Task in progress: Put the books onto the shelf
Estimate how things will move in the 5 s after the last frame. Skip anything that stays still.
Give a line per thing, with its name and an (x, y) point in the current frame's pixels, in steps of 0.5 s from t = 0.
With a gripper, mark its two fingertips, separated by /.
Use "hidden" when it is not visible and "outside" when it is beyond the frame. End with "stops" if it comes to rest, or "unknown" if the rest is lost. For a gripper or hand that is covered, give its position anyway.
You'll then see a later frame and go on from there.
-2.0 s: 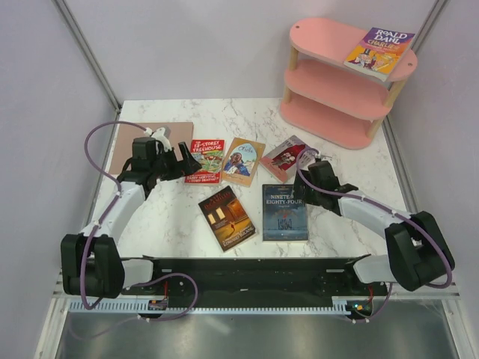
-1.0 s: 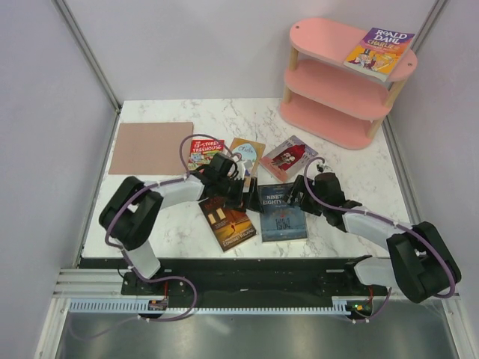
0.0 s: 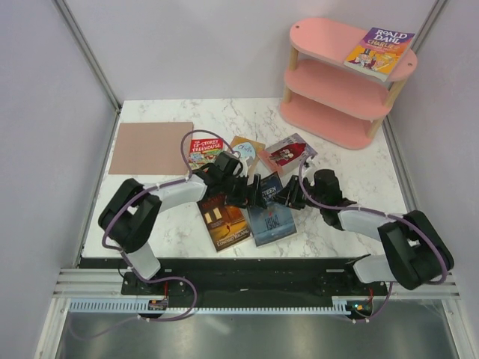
blue Nineteen Eighty-Four book: (269, 209) (270, 196) (270, 190) (278, 168) (283, 154) (278, 147) (274, 157) (273, 166) (278, 176) (288, 169) (292, 172)
robot's left gripper: (246, 206)/(265, 206) (248, 191)/(265, 192) (254, 183)/(255, 183) (265, 161)/(266, 161) (273, 145)/(274, 145) (261, 136)/(262, 136) (261, 145)/(261, 145) (260, 153)/(260, 153) (264, 163)/(264, 163) (275, 154)/(275, 153) (287, 162)/(287, 161)
robot's right gripper: (270, 198)/(274, 200) (270, 184)/(273, 185) (271, 180)/(275, 181) (288, 184)/(298, 188) (290, 191)/(297, 196) (299, 189)/(307, 190) (299, 184)/(307, 187) (303, 182)/(311, 181) (300, 183)/(305, 185) (298, 194)/(304, 194) (296, 196)/(300, 197)

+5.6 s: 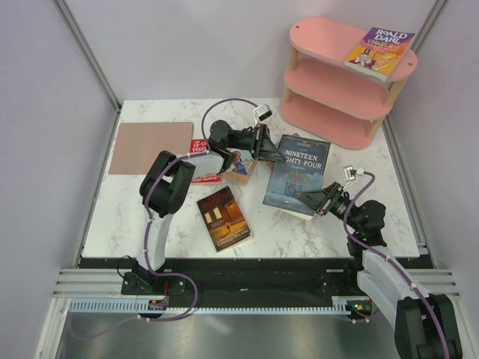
blue Nineteen Eighty-Four book: (297, 176) (298, 171) (300, 166) (300, 162) (299, 158) (300, 147) (295, 92) (341, 40) (377, 33) (381, 39) (383, 40)
robot's left gripper: (286, 160)/(286, 159) (288, 162)/(287, 162) (298, 165)/(297, 164) (295, 153)/(294, 152) (292, 150)/(292, 149) (231, 142)/(231, 139) (238, 176)/(241, 174) (241, 181)/(244, 179) (243, 183)/(246, 182) (244, 186)/(248, 184) (245, 187)/(248, 185)
robot's right gripper: (294, 194)/(295, 194) (290, 188)/(291, 188) (292, 186)/(298, 187) (295, 189)/(298, 192) (296, 191)/(296, 192) (298, 171)/(300, 171) (293, 117)/(294, 117) (334, 55)/(336, 55) (370, 48)/(371, 50) (372, 55)/(373, 57) (376, 58)/(376, 60)

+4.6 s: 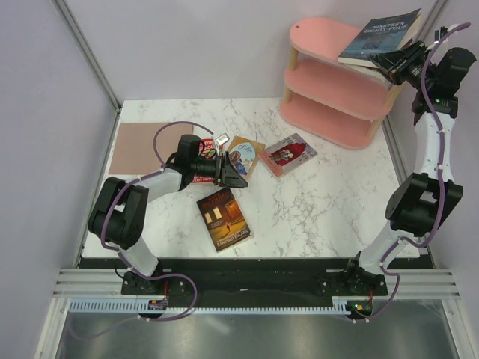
blue Nineteen Eighty-Four book: (380, 40) (386, 40) (390, 42) (388, 45) (389, 48) stops
robot's left gripper: (244, 186)/(248, 184) (245, 187)/(249, 186) (247, 189)/(250, 188) (248, 190)/(251, 189) (249, 192)/(252, 191) (250, 193)/(253, 192) (251, 195)/(254, 194) (236, 169)/(248, 168) (195, 216)/(209, 208) (193, 223)/(207, 215) (200, 216)/(213, 207)
robot's right gripper: (372, 57)/(373, 60) (378, 57)/(379, 60) (382, 58)/(382, 61) (381, 58)/(382, 70) (387, 60)/(389, 76) (375, 73)/(377, 90) (373, 77)/(376, 93) (285, 185)/(301, 193) (241, 205)/(258, 207) (227, 206)/(239, 209) (228, 211)/(228, 211)

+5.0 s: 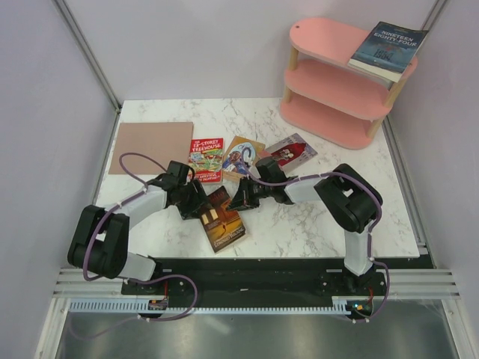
brown and orange Edward Tulane book: (220, 219) (222, 190) (225, 173) (229, 165) (243, 157) (251, 144) (254, 136) (255, 137) (261, 126) (295, 82) (358, 29)
robot's left gripper: (200, 216)/(213, 207) (199, 185)/(213, 178) (206, 177)/(218, 172) (219, 169)/(219, 169) (232, 164)/(232, 164) (239, 149)/(240, 149) (241, 142)/(241, 141) (242, 143)/(242, 143) (240, 150)/(243, 148) (220, 160)/(227, 159) (218, 184)/(225, 182)
robot's right gripper: (228, 211)/(228, 211) (232, 182)/(232, 182) (236, 168)/(236, 168) (239, 157)/(239, 157) (246, 160)/(256, 163) (259, 169)/(268, 173) (266, 167)/(269, 169) (267, 165)/(269, 166) (271, 160)/(272, 160) (292, 112)/(292, 112) (368, 51)/(368, 51)

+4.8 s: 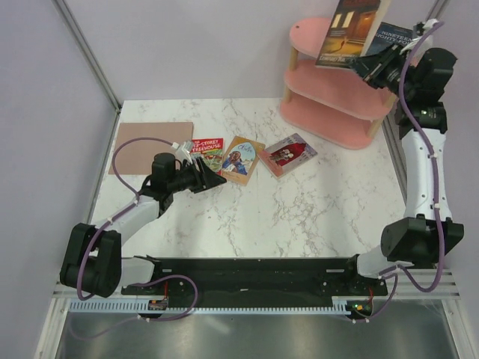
brown and orange Edward Tulane book: (352, 28) (373, 30) (395, 31) (392, 38) (388, 44) stops
robot's left gripper: (219, 182)/(225, 179) (218, 188)/(225, 186) (218, 188)/(225, 186) (219, 188)/(225, 186) (219, 187)/(225, 185) (219, 188)/(225, 186) (219, 189)/(225, 187) (219, 190)/(225, 189) (219, 191)/(225, 190) (219, 191)/(225, 190) (220, 175)/(227, 172)
robot's right gripper: (350, 61)/(351, 61) (383, 49)/(384, 49) (393, 58)/(393, 59) (391, 63)/(391, 63) (390, 63)/(390, 66) (393, 55)/(390, 67) (393, 57)/(386, 75) (379, 77)/(373, 96) (364, 72)/(364, 72) (365, 67)/(365, 67) (290, 139)/(300, 148)

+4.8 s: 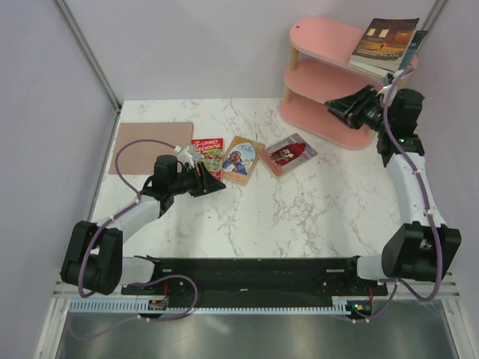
red, pink and grey book: (287, 156) (287, 156) (287, 156) (284, 152) (280, 151) (274, 159) (269, 166) (273, 168) (277, 170) (281, 171) (284, 167)
robot's left gripper: (218, 187)/(224, 185) (239, 154)/(246, 152) (269, 146)/(276, 144) (273, 155)/(280, 154) (268, 161)/(276, 160) (242, 150)/(251, 149) (254, 169)/(260, 168) (261, 170)/(267, 169) (265, 172)/(270, 171) (272, 164)/(272, 164) (273, 160)/(273, 160)
robot's right gripper: (326, 103)/(329, 108) (287, 190)/(299, 204) (284, 160)/(288, 175) (284, 153)/(288, 166) (279, 161)/(279, 161) (282, 171)/(282, 171) (277, 177)/(277, 177) (276, 175)/(276, 175) (277, 178)/(277, 178) (276, 187)/(283, 190) (285, 190)/(294, 196)

